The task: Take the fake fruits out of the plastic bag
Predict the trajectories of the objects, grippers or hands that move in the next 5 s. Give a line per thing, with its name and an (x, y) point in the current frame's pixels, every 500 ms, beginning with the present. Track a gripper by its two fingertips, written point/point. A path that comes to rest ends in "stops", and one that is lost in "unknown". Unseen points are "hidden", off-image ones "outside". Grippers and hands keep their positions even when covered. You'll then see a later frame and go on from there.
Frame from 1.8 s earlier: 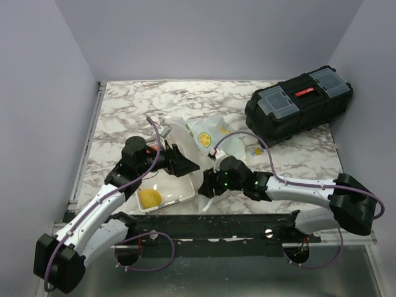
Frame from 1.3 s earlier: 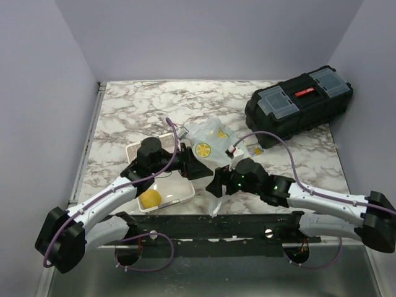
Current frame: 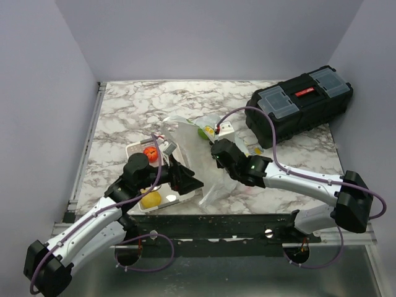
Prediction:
white plastic bag with lemon print: (207, 158) (209, 158) (213, 157) (214, 154) (215, 151) (214, 145) (213, 149) (215, 154) (219, 159) (220, 158) (221, 156)
green grape bunch: hidden hidden (224, 154) (225, 152) (225, 152) (225, 151) (224, 157) (224, 166) (225, 173) (225, 172) (225, 168)
robot's left gripper: (195, 174)/(203, 184) (206, 159)/(213, 163) (218, 158)/(221, 159) (223, 155)/(235, 159) (226, 163)/(235, 165) (230, 158)/(230, 158) (226, 161)/(226, 161) (221, 168)/(225, 169) (215, 167)/(224, 170) (222, 158)/(229, 160) (226, 162)/(232, 164)
robot's right gripper: (219, 152)/(219, 152) (220, 148)/(220, 148) (227, 145)/(227, 145) (230, 144)/(230, 144) (233, 145)/(233, 145) (236, 151)/(236, 151) (241, 149)/(241, 149) (237, 165)/(237, 165) (248, 186)/(248, 186) (241, 180)/(243, 180) (239, 170)/(241, 170)

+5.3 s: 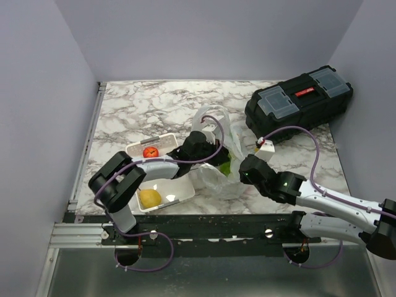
green grape bunch: (225, 167) (223, 165) (211, 160) (187, 148) (176, 159) (172, 165) (172, 159) (172, 158) (173, 155) stops
robot's left gripper: (229, 159)/(229, 159) (227, 154)/(227, 154) (214, 153)/(214, 153) (186, 137)/(186, 137) (170, 155)/(170, 155) (168, 155)/(168, 155) (164, 149)/(176, 141) (172, 149)/(186, 146) (192, 166)/(199, 171) (215, 187)/(217, 195) (216, 186)/(220, 193)
robot's right gripper: (240, 170)/(242, 170) (244, 169)/(244, 169) (248, 163)/(248, 163) (246, 165)/(246, 165) (248, 162)/(248, 162) (248, 163)/(248, 163) (247, 163)/(247, 163) (244, 163)/(247, 164) (239, 160)/(249, 160) (233, 156)/(253, 156) (218, 174)/(224, 171)

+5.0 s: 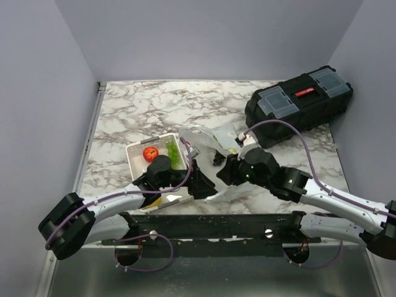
white plastic bag with lemon print: (218, 162) (221, 165) (223, 166) (222, 164) (223, 159) (224, 152) (223, 150) (223, 152) (223, 155) (224, 157) (225, 158)
dark grape bunch: (219, 157) (218, 160) (217, 161) hidden hidden hidden hidden (226, 150) (226, 152) (223, 155) (201, 144)
robot's left gripper: (216, 186)/(220, 193) (212, 174)/(219, 182) (218, 163)/(226, 169) (218, 157)/(226, 161) (218, 152)/(226, 155) (218, 149)/(228, 153) (219, 152)/(229, 155) (224, 155)/(224, 155) (223, 156)/(223, 156) (219, 161)/(219, 162) (196, 156)/(196, 156)
robot's right gripper: (218, 173)/(224, 171) (225, 190)/(232, 189) (228, 186)/(235, 186) (230, 183)/(236, 183) (229, 183)/(236, 183) (227, 179)/(235, 180) (226, 172)/(235, 172) (228, 174)/(236, 174) (229, 177)/(238, 178) (232, 172)/(242, 172) (233, 170)/(243, 171)

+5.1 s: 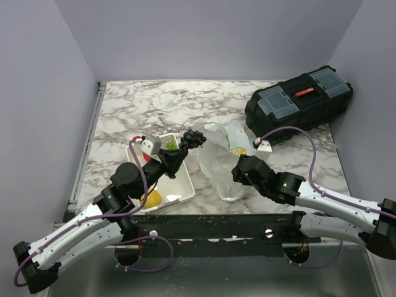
white plastic bag with lemon print: (225, 158) (225, 158) (224, 158) (224, 158) (223, 158) (223, 158) (223, 159) (223, 161) (221, 161) (220, 162) (218, 173)
dark grape bunch: (193, 139) (162, 145) (172, 163) (173, 176) (179, 186) stops
robot's left gripper: (187, 151)/(187, 151) (164, 156)/(165, 156) (173, 171)/(174, 171) (177, 183)/(178, 182) (176, 179)/(188, 178) (186, 161)/(201, 168) (200, 160)/(214, 170) (198, 157)/(211, 167) (197, 161)/(210, 169) (201, 164)/(212, 171) (206, 167)/(216, 172)
robot's right gripper: (233, 170)/(243, 171) (233, 170)/(244, 171) (233, 171)/(244, 172) (234, 171)/(245, 172) (234, 169)/(245, 170) (232, 160)/(249, 160) (228, 151)/(251, 146) (222, 153)/(243, 146) (215, 145)/(237, 139) (214, 140)/(215, 139) (215, 136)/(215, 136)

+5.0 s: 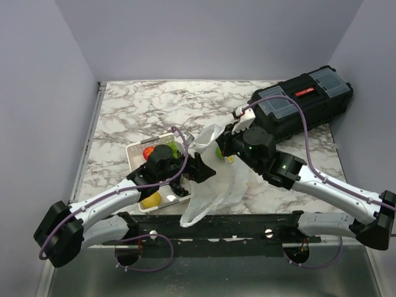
white plastic bag with lemon print: (218, 173) (219, 173) (220, 169) (222, 169) (223, 166) (226, 162) (229, 158) (225, 158) (218, 157) (214, 158) (214, 159)
round green fruit: (223, 152) (228, 162) (232, 160) (233, 160) (233, 159) (234, 155) (238, 150) hidden hidden hidden hidden
robot's left gripper: (205, 166)/(216, 172) (212, 163)/(222, 169) (220, 161)/(228, 166) (222, 165)/(229, 172) (230, 154)/(239, 159) (228, 151)/(242, 156) (234, 151)/(243, 154) (235, 155)/(236, 155) (230, 155)/(231, 155) (229, 158)/(231, 159) (219, 159)/(228, 162)
robot's right gripper: (215, 136)/(215, 136) (222, 143)/(223, 143) (232, 147)/(234, 147) (235, 148)/(237, 147) (239, 148)/(242, 148) (242, 150)/(244, 150) (245, 153)/(247, 153) (247, 154)/(250, 153) (249, 155)/(252, 155) (231, 158)/(248, 156) (224, 162)/(237, 161)

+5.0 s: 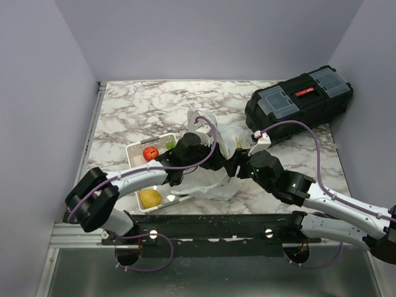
white plastic bag with lemon print: (214, 159) (219, 161) (231, 160) (237, 163) (239, 161) (240, 161) (239, 161) (239, 161) (231, 161) (222, 168) (218, 171)
round green fruit: hidden (229, 158) (241, 163) (243, 164) (245, 164) (247, 163) (247, 164) (238, 160) (228, 166) (228, 179) (227, 184)
robot's left gripper: (219, 159)/(228, 162) (214, 158)/(224, 163) (228, 155)/(237, 158) (240, 156)/(249, 159) (242, 154)/(251, 157) (244, 153)/(256, 157) (248, 155)/(253, 157) (238, 150)/(242, 152) (229, 156)/(233, 158) (227, 160)/(227, 160) (221, 167)/(224, 169)
robot's right gripper: (224, 162)/(237, 161) (242, 163)/(242, 163) (254, 172)/(254, 172) (260, 175)/(260, 175) (261, 175)/(261, 175) (261, 174)/(261, 174) (261, 174)/(261, 174) (264, 173)/(264, 173) (260, 170)/(260, 170) (251, 164)/(251, 164) (245, 160)/(245, 160)

